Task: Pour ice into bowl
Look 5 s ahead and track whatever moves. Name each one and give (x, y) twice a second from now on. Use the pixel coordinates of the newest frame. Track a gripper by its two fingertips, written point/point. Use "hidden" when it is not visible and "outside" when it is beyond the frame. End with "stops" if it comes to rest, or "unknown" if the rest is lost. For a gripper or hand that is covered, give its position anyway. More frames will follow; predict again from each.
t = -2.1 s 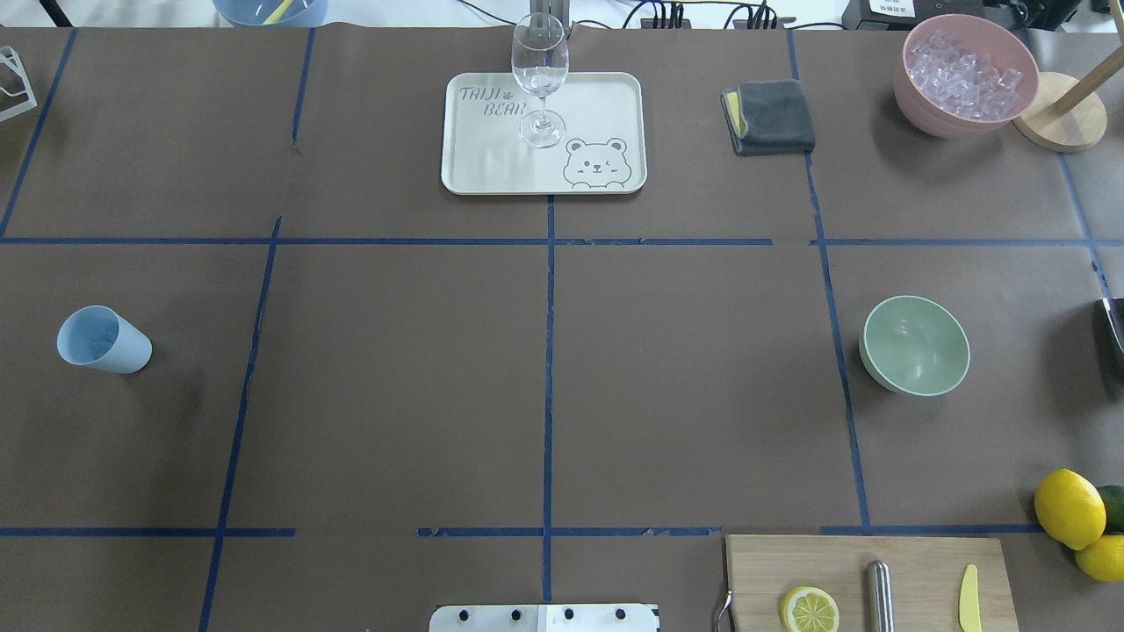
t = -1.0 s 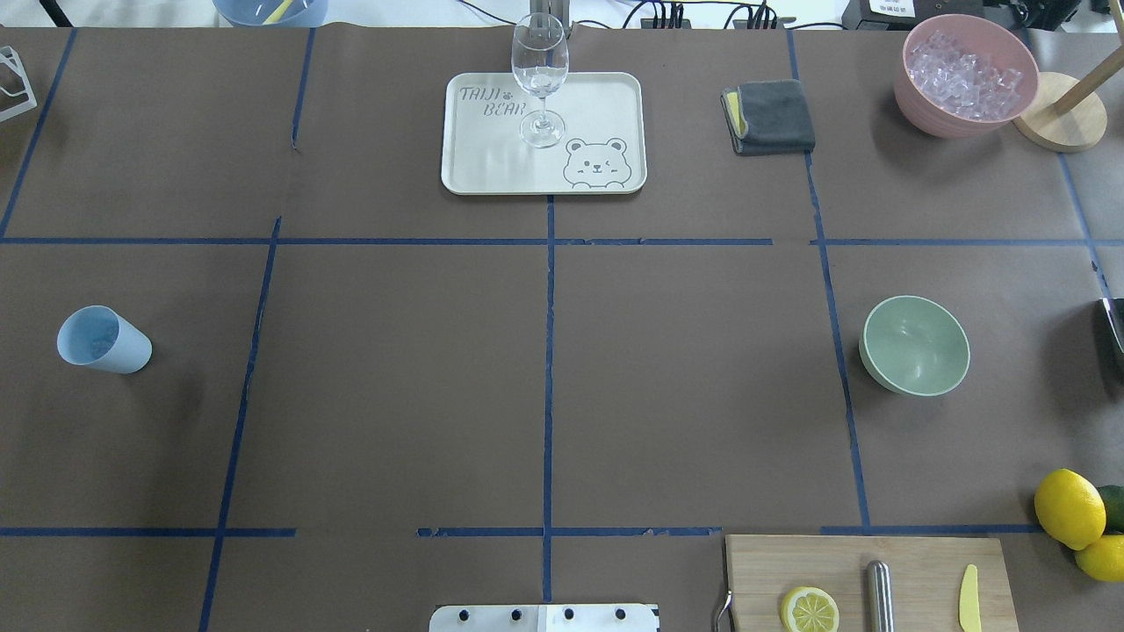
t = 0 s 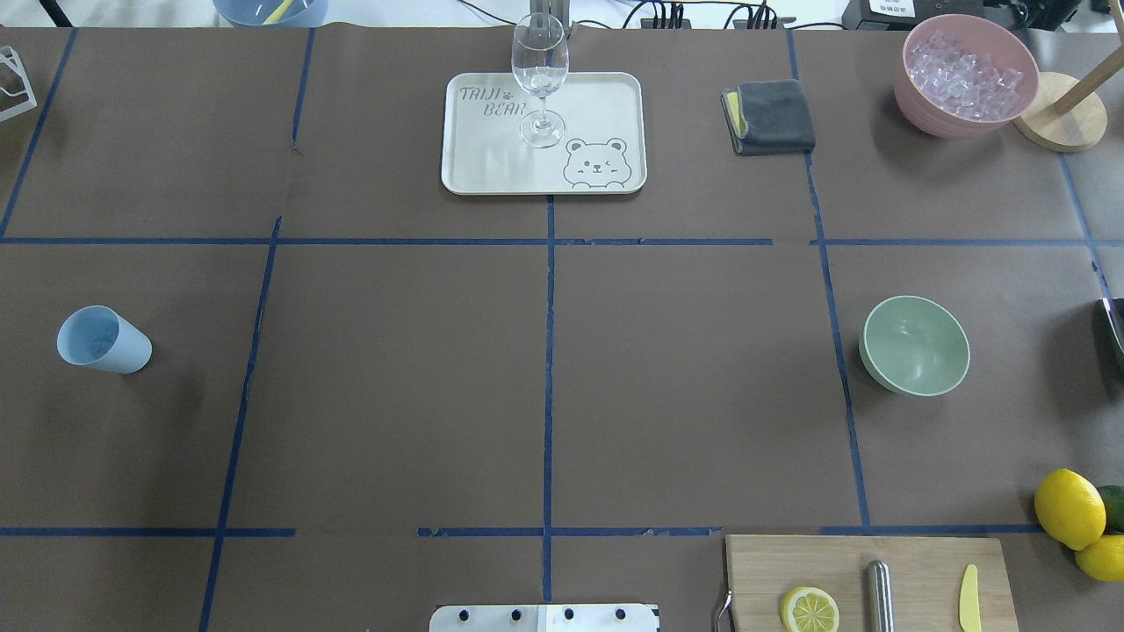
green bowl: (915, 346) (915, 346) (915, 346) (915, 346) (908, 347) (866, 334) (800, 320) (647, 318) (528, 323) (479, 329) (476, 338)
robot's right gripper: outside (1090, 262)/outside (952, 310)/(1012, 297) (929, 345)/(986, 332) (941, 345)/(962, 340) (934, 335)/(937, 334) (846, 315)/(849, 315) (692, 323)/(695, 323) (564, 320)/(567, 321) (528, 344)/(530, 344) (520, 342)/(537, 345)

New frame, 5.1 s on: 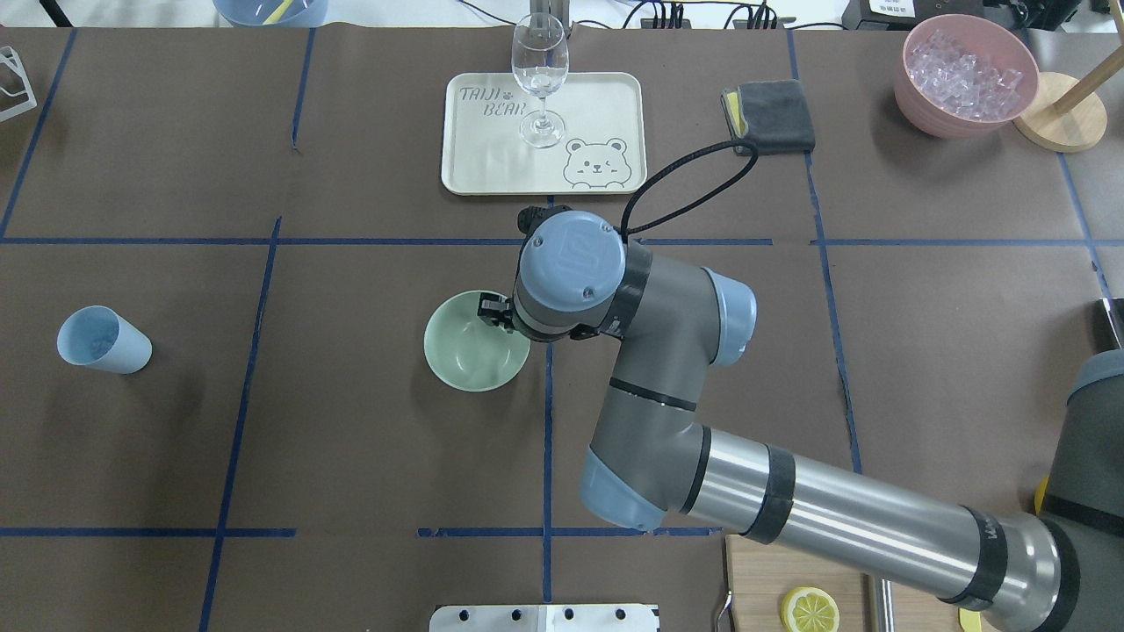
robot's left gripper: outside outside outside outside outside outside/(8, 214) outside/(58, 272) (35, 307)/(101, 319) (39, 333)/(106, 344) (45, 346)/(111, 356) (83, 351)/(146, 360)
robot's right gripper: (516, 328)/(547, 333) (612, 233)/(684, 237) (914, 176)/(981, 154) outside outside outside outside outside stops

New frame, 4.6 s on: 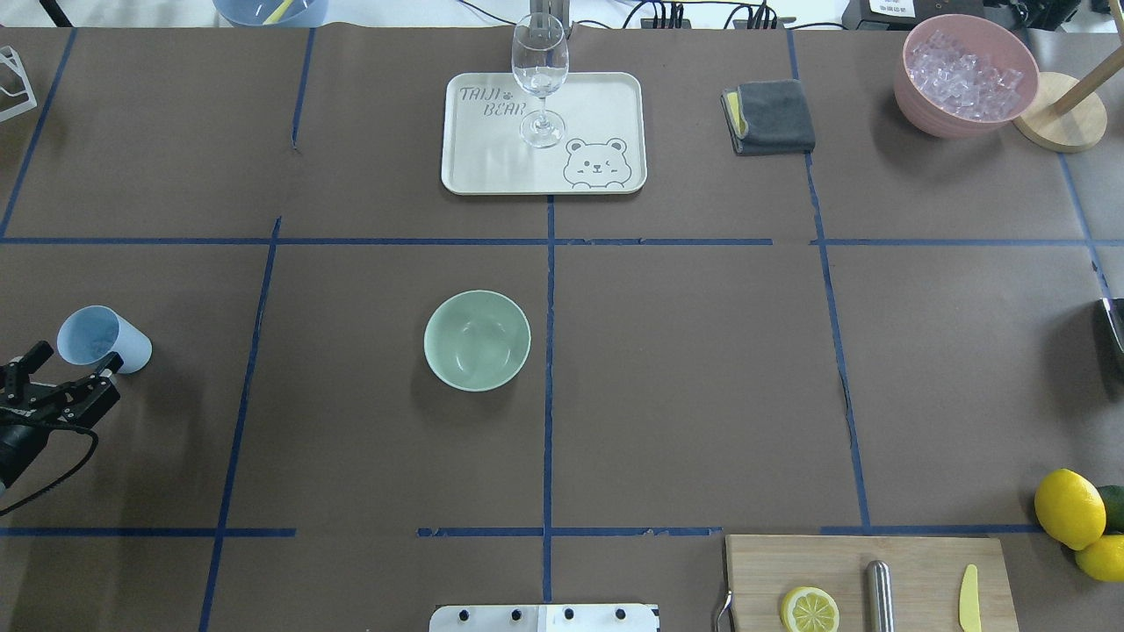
light blue cup: (104, 339) (105, 339) (105, 339) (105, 339) (106, 335) (108, 327) (120, 312) (179, 284) (260, 256) (327, 253) (380, 259)
clear ice cubes: hidden hidden hidden hidden hidden hidden hidden hidden (259, 263) (324, 259) (371, 256)
robot's left gripper: (50, 347)/(116, 357) (84, 351)/(148, 361) (78, 352)/(142, 361) (82, 345)/(146, 354) (88, 330)/(151, 337) (108, 322)/(154, 327) (121, 316)/(167, 324) (164, 275)/(211, 296) (266, 229)/(308, 262) (336, 222)/(372, 258) (369, 222)/(393, 262)

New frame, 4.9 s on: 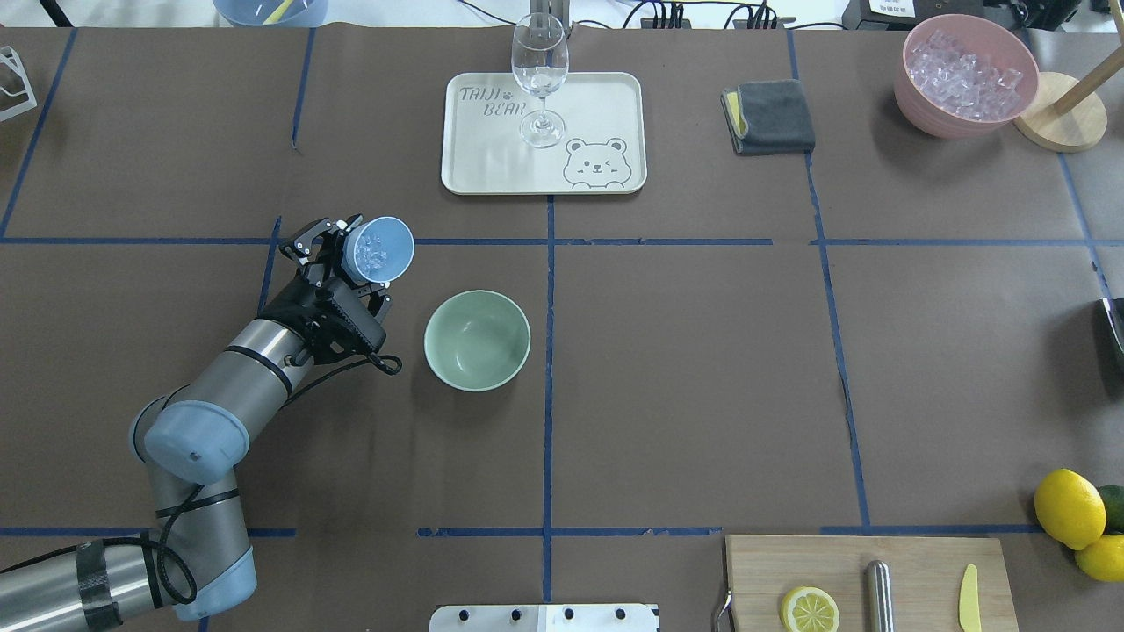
light blue cup: (376, 251) (392, 279) (407, 306) (405, 310) (400, 302) (400, 299) (399, 289) (378, 250) (303, 224) (187, 227) (72, 230)
clear ice cubes: (371, 256) hidden hidden (472, 348) stops
robot's left gripper: (361, 222)/(389, 261) (392, 239)/(406, 277) (407, 266)/(405, 297) (409, 272)/(397, 298) (408, 266)/(389, 289) (408, 264)/(388, 286) (403, 250)/(390, 276) (388, 212)/(399, 251) (290, 189)/(324, 231) (183, 227)/(227, 252) (81, 234)/(131, 239)

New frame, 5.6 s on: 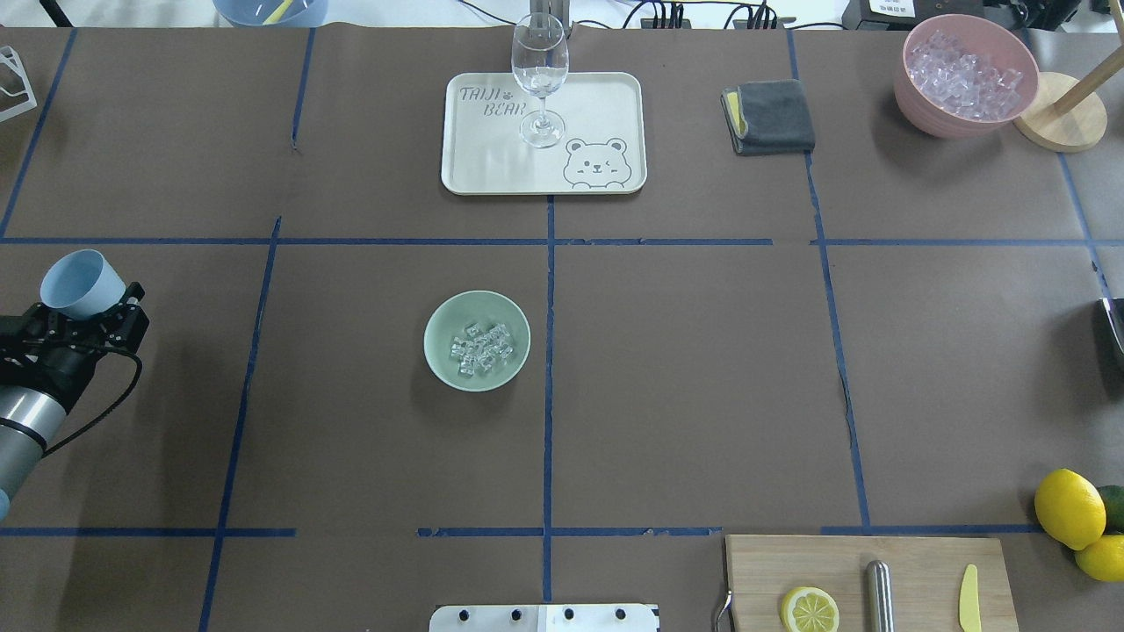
light blue cup: (84, 286) (92, 309) (95, 318) (95, 321) (102, 332) (105, 336) (105, 339) (104, 343) stops
robot's left gripper: (86, 284)/(135, 286) (93, 308)/(142, 311) (95, 316)/(143, 320) (94, 318)/(142, 323) (100, 327)/(148, 332) (97, 335)/(155, 339) (87, 332)/(153, 337) (72, 325)/(139, 329) (66, 320)/(132, 322) (65, 307)/(134, 319) (67, 273)/(135, 298)

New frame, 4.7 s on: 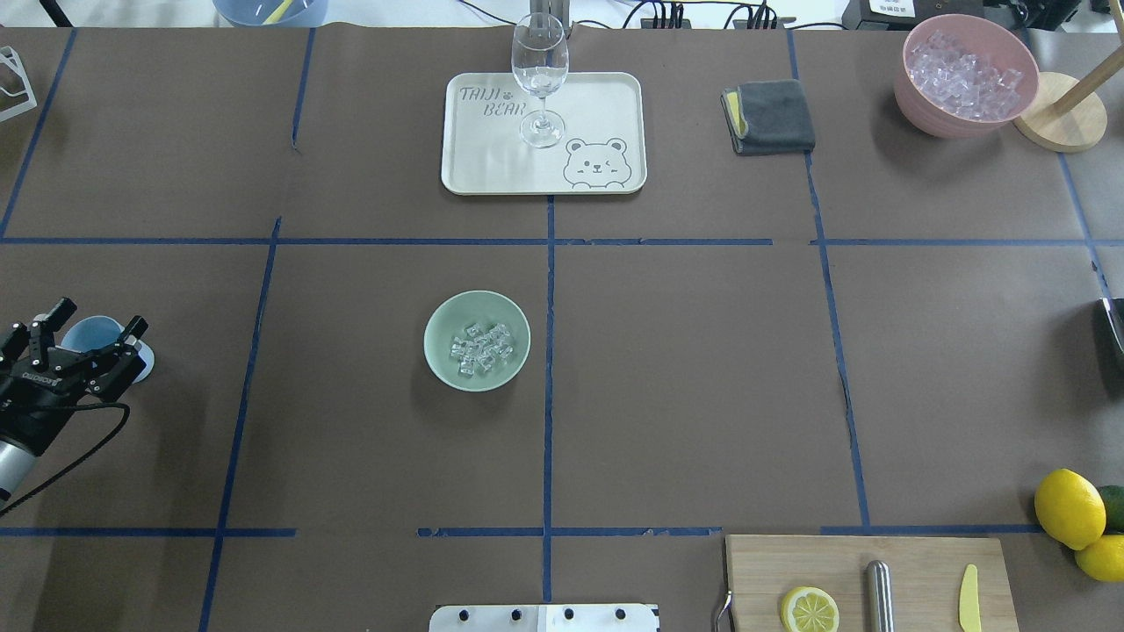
robot's left gripper: (72, 302)/(140, 319) (50, 237)/(119, 269) outside/(58, 186) outside outside outside outside outside outside stops
robot's right gripper: outside outside outside outside outside outside outside (1029, 224)/(1079, 210) (721, 269)/(785, 264) (536, 305)/(606, 306) (482, 320)/(548, 323)

